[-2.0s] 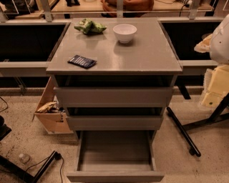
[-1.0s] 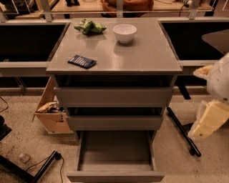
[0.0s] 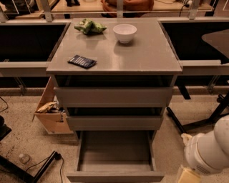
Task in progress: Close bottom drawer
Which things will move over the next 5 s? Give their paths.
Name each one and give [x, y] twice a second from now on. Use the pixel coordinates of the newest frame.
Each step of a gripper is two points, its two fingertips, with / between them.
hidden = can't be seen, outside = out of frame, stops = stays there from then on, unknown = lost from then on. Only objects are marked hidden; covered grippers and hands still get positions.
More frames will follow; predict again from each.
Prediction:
robot gripper with yellow fingers: [182, 135]/[177, 182] [179, 143]/[173, 182] [175, 151]/[169, 182] [164, 153]/[157, 182] [155, 160]/[151, 179] [153, 164]/[150, 175] [150, 167]/[150, 170] [147, 172]/[146, 175] [145, 181]/[145, 182] [144, 182]/[143, 182] [141, 182]/[141, 182]

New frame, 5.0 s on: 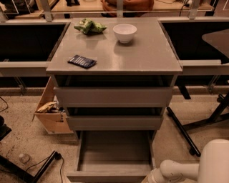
gray drawer: [115, 157] [115, 157] [115, 155] [115, 154] [115, 152] [115, 150] [115, 148] [115, 146] [115, 144] [115, 143] [115, 141]
robot gripper with yellow fingers: [141, 182]/[141, 182] [139, 182]/[139, 182] [138, 179]/[138, 182] [138, 177]/[137, 179] [136, 175]/[136, 177] [137, 170]/[136, 172] [137, 163]/[137, 165] [137, 160]/[136, 163] [136, 158]/[135, 160] [136, 152]/[136, 154] [136, 146]/[136, 148]

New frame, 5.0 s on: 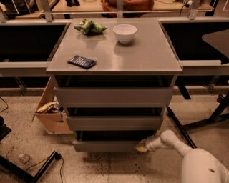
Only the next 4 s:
robot gripper with yellow fingers: [136, 146]/[136, 148] [136, 145]/[136, 147] [136, 144]/[136, 147] [137, 144]/[135, 150] [138, 141]/[135, 155] [139, 139]/[135, 156] [138, 140]/[134, 151] [138, 144]/[137, 147] [147, 143]/[147, 145]

